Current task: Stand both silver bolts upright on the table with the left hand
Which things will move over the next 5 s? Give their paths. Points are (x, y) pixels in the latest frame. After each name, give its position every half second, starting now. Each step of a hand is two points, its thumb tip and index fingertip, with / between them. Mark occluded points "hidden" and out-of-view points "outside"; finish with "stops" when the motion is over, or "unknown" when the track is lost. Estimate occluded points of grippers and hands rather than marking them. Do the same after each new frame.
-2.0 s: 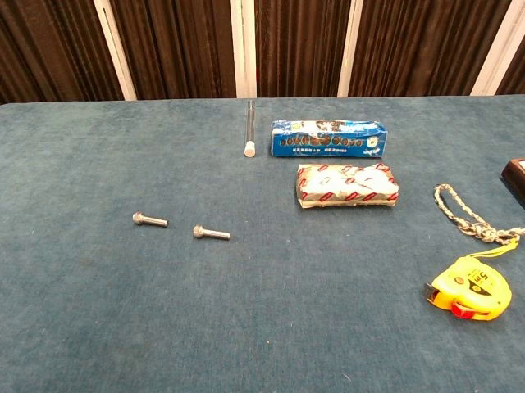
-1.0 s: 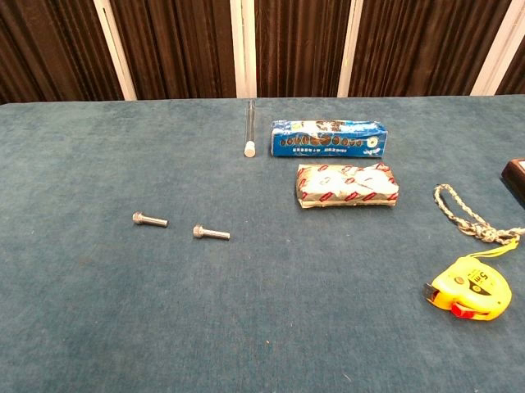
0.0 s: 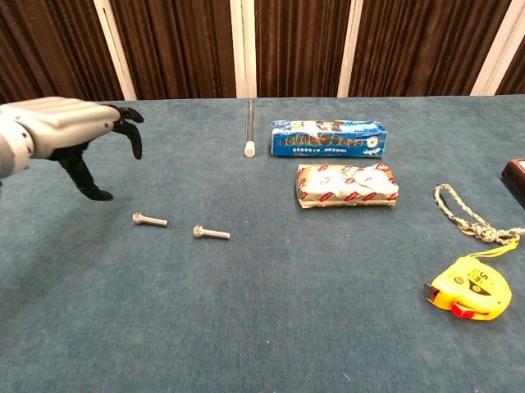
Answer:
silver bolt: (148, 220) (148, 220) (148, 220) (148, 220) (148, 220) (149, 219) (150, 219) (147, 212) (131, 185) (103, 175) (98, 188)
five-fingered robot hand: (111, 197)/(138, 157) (147, 219)/(165, 188) (156, 229)/(168, 204) (162, 230)/(170, 213) (162, 226)/(167, 214) (162, 227)/(166, 216) (162, 226)/(165, 217) (156, 218)/(158, 209) (126, 183)/(130, 174) (97, 171)/(98, 162) (92, 183)/(94, 174)

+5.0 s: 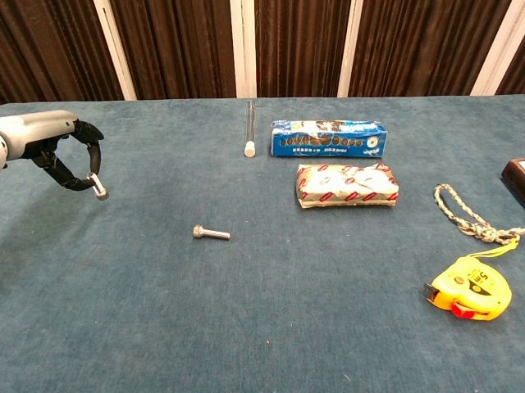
silver bolt: (98, 188) (91, 196) (94, 202) (94, 202) (94, 202) (94, 202) (94, 202) hidden (94, 202) stops
five-fingered robot hand: (92, 183)/(94, 174) (85, 192)/(87, 183) (87, 195)/(89, 186) (89, 192)/(104, 170) (118, 166)/(134, 144) (167, 180)/(180, 159) (194, 214)/(206, 191) (208, 236)/(216, 214) (216, 241)/(224, 220) (219, 244)/(225, 229) (220, 243)/(224, 231)

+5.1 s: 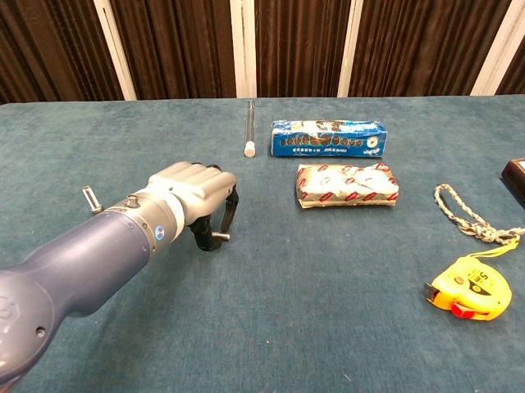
silver bolt: (210, 233) (211, 234) (210, 223) (198, 206) (181, 188) (163, 182) (163, 185) (172, 195) (181, 207) (179, 210) (182, 214)
five-fingered robot hand: (220, 242)/(223, 232) (222, 243)/(225, 232) (220, 230)/(223, 219) (206, 208)/(208, 198) (187, 184)/(188, 175) (167, 177)/(167, 168) (166, 180)/(166, 172) (175, 191)/(175, 183) (183, 203)/(183, 194) (178, 205)/(179, 196) (175, 204)/(180, 196)

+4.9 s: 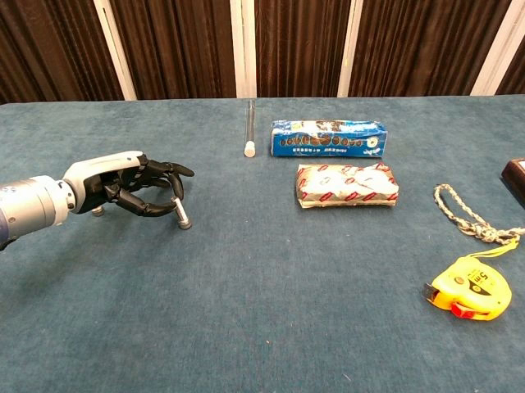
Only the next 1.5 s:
five-fingered robot hand: (175, 205)/(179, 197) (177, 188)/(186, 177) (150, 117)/(164, 99) (36, 66)/(54, 38)

